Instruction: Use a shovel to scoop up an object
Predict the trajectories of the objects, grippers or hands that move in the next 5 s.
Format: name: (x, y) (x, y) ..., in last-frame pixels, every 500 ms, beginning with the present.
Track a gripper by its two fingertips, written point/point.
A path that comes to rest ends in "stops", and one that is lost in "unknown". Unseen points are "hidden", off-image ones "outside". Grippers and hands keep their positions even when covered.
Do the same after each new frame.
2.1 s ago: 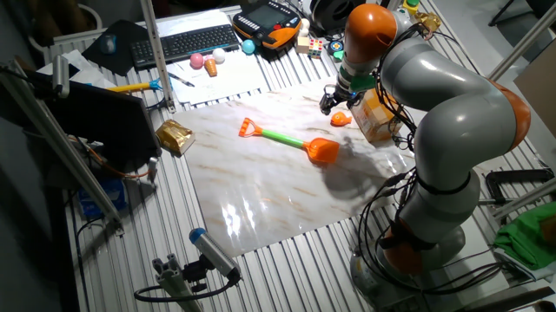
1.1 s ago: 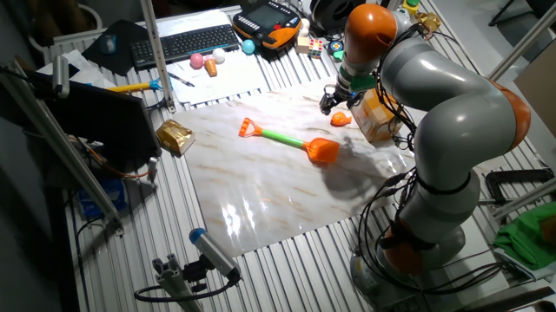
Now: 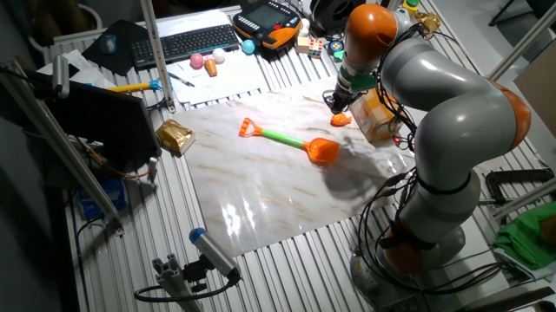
robot gripper: (336, 114)/(340, 112) (336, 114)/(340, 112) (331, 117)/(334, 115) (327, 119)/(330, 117) (325, 120)/(328, 118) (321, 122)/(325, 120) (318, 125)/(321, 123) (316, 126)/(319, 125) (312, 128)/(315, 127) (308, 132)/(311, 130) (304, 134)/(308, 133)

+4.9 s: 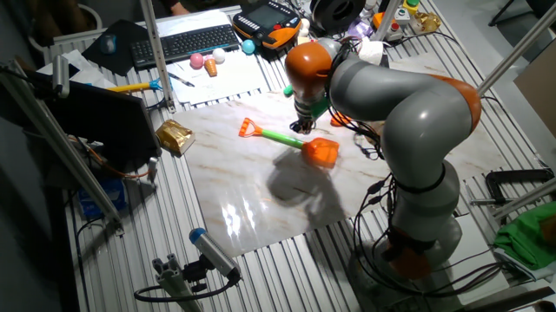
robot gripper: (304, 134)/(308, 133) (304, 135)/(308, 133) (304, 135)/(308, 133) (304, 135)/(308, 133) (299, 135)/(302, 133) (295, 137)/(299, 135) (293, 139)/(297, 137) (291, 139)/(294, 137) (288, 139)/(292, 138) stops

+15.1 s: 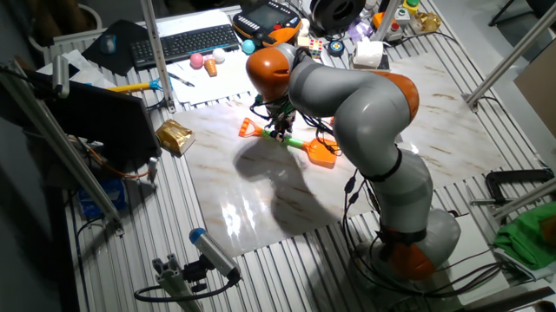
orange and green toy shovel: (293, 142) (293, 142) (293, 142) (293, 142) (293, 142) (293, 142) (292, 141) (290, 135) (288, 132) (289, 131) (290, 128)
robot gripper: (281, 144)/(284, 133) (281, 145)/(283, 134) (281, 145)/(283, 134) (281, 145)/(283, 135) (281, 146)/(283, 136) (281, 146)/(283, 138) (281, 144)/(283, 138) (282, 140)/(283, 133) (284, 138)/(284, 132) (287, 137)/(287, 131) (289, 135)/(289, 128)

